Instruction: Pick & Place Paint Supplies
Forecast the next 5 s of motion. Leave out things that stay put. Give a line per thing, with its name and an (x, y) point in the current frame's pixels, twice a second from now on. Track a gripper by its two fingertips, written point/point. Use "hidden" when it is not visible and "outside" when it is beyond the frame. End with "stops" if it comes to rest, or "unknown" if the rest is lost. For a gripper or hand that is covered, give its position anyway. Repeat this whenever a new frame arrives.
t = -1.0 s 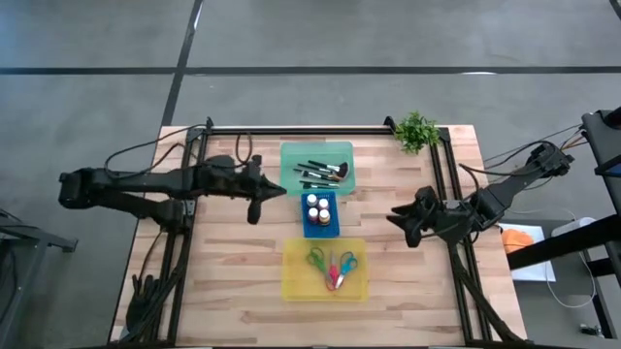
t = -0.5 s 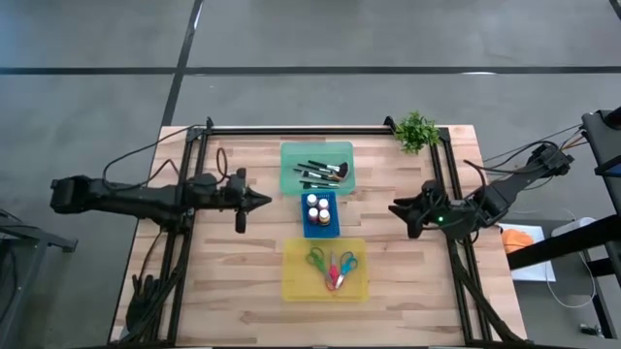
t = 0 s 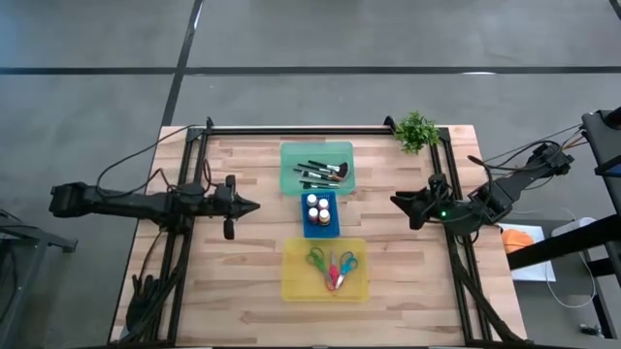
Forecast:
robot's right gripper: (390, 198)/(395, 194) (391, 196)/(395, 193) (390, 195)/(395, 192) (366, 193)/(370, 186) (337, 211)/(336, 202) (374, 213)/(372, 203) (388, 213)/(386, 203) (394, 215)/(392, 203) stops

